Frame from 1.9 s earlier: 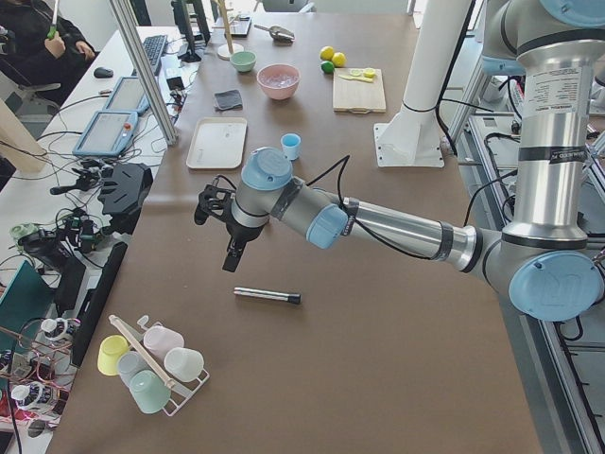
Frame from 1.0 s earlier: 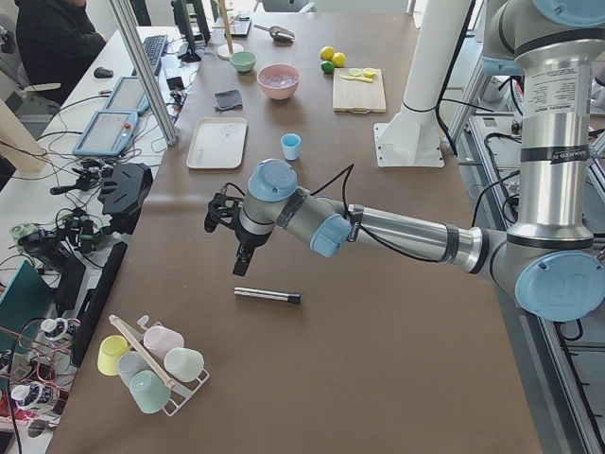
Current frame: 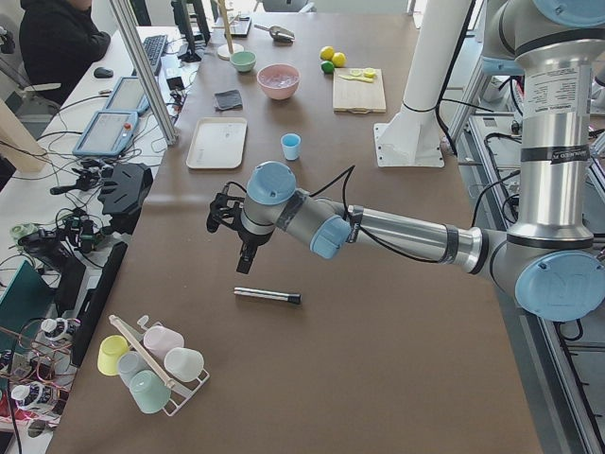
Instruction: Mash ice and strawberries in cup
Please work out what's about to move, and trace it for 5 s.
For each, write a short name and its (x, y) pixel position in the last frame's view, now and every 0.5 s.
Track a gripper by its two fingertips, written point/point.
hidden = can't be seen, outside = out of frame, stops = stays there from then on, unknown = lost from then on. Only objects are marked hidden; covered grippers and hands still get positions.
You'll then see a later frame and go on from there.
robot's right gripper: (288, 6)/outside (287, 7)/outside (283, 13)/(282, 7) (272, 46)/(274, 40) (280, 75)/(282, 67) (288, 84)/(290, 75) (287, 87)/(289, 78) (286, 88)/(288, 79) (285, 89)/(287, 83) (283, 89)/(284, 87) (281, 83)/(282, 81)

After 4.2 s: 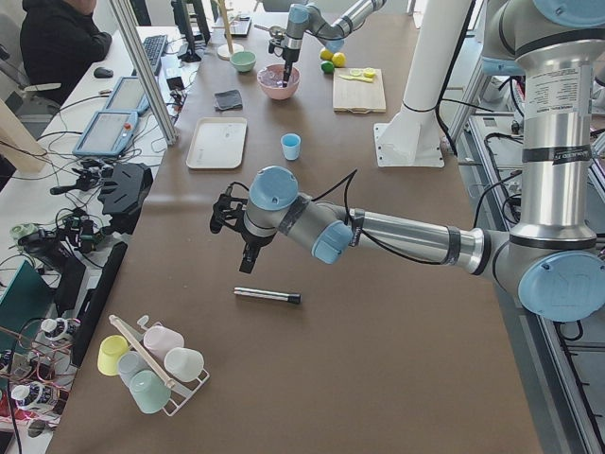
clear ice cube: (285, 84) (282, 82) (284, 91) (289, 106) (293, 122) (292, 127) (290, 132) (289, 136) hidden hidden hidden
robot's right gripper: (284, 90)/(285, 86) (283, 88)/(283, 85) (279, 78)/(279, 76) (280, 88)/(281, 85) (291, 122)/(291, 118) (293, 138)/(293, 134) (291, 138)/(291, 134) (288, 136)/(288, 132) (285, 136)/(286, 127) (284, 102)/(283, 94) (291, 83)/(287, 75)

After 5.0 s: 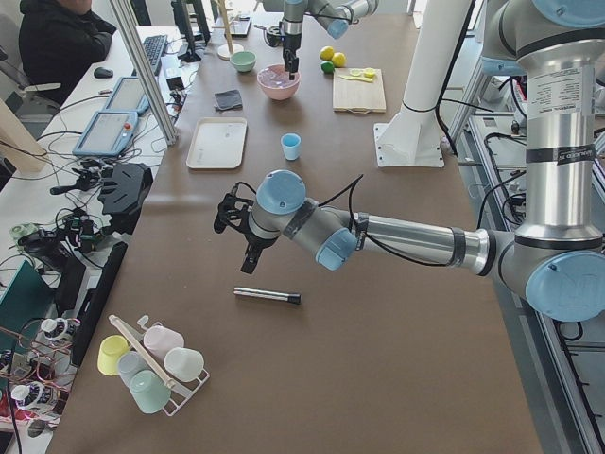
robot's right gripper: (292, 82)/(287, 74) (290, 80)/(285, 73) (274, 70)/(274, 63) (268, 67)/(271, 59) (264, 70)/(267, 62) (261, 74)/(264, 67) (259, 75)/(263, 69) (260, 76)/(264, 70) stops

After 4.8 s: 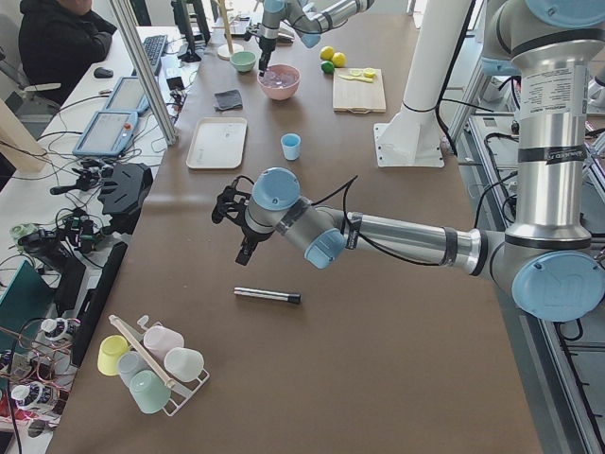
clear ice cube: (263, 77) (263, 75) (263, 73) (264, 72) (277, 100) (291, 128) hidden hidden hidden hidden hidden
robot's right gripper: (262, 79)/(265, 73) (263, 78)/(264, 75) (263, 76)/(264, 74) (264, 73)/(266, 70) (278, 104)/(280, 102) (293, 133)/(295, 130) (286, 134)/(288, 131) (285, 132)/(286, 129) (287, 135)/(289, 130) (279, 119)/(284, 107) (285, 87)/(284, 76)

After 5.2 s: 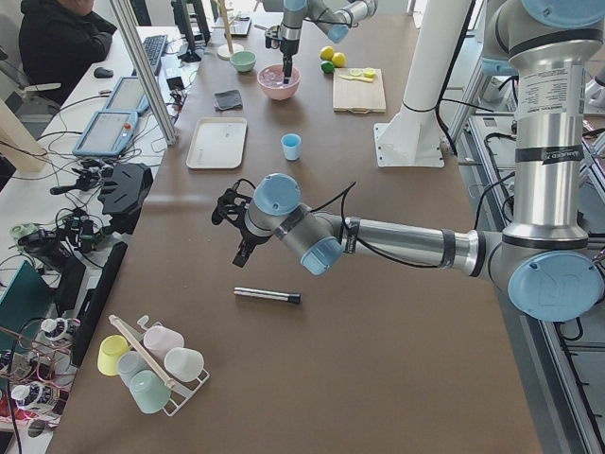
robot's right gripper: (286, 85)/(285, 74) (286, 81)/(285, 72) (287, 85)/(286, 75) (289, 86)/(288, 78) (293, 84)/(292, 76) (294, 84)/(293, 76) (294, 84)/(293, 78) (293, 84)/(293, 79) stops

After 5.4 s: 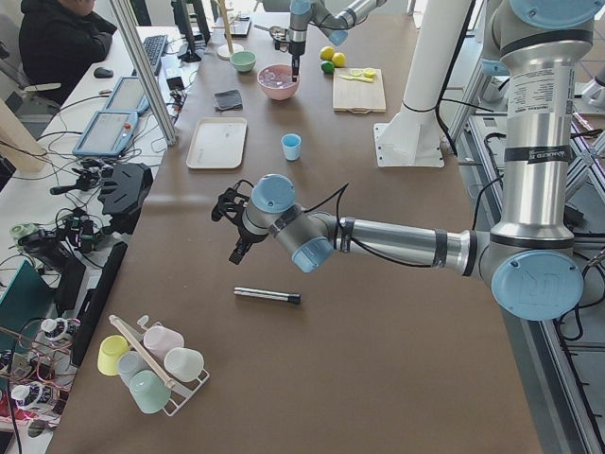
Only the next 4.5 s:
clear ice cube: (293, 81) (290, 79) (287, 77) (284, 75) (287, 96) (290, 115) (285, 123) (284, 129) (285, 133) (287, 136)
robot's left gripper: (236, 257)/(252, 232) (237, 249)/(253, 224) (239, 223)/(253, 202) (245, 220)/(257, 201) (247, 222)/(258, 204) stops
robot's right gripper: (294, 82)/(293, 80) (282, 62)/(282, 60) (279, 66)/(280, 64) (287, 87)/(288, 85) (290, 109)/(292, 105) (286, 119)/(288, 116) (282, 125)/(284, 121) (281, 132)/(283, 129) (285, 136)/(286, 133) (286, 137)/(287, 134)

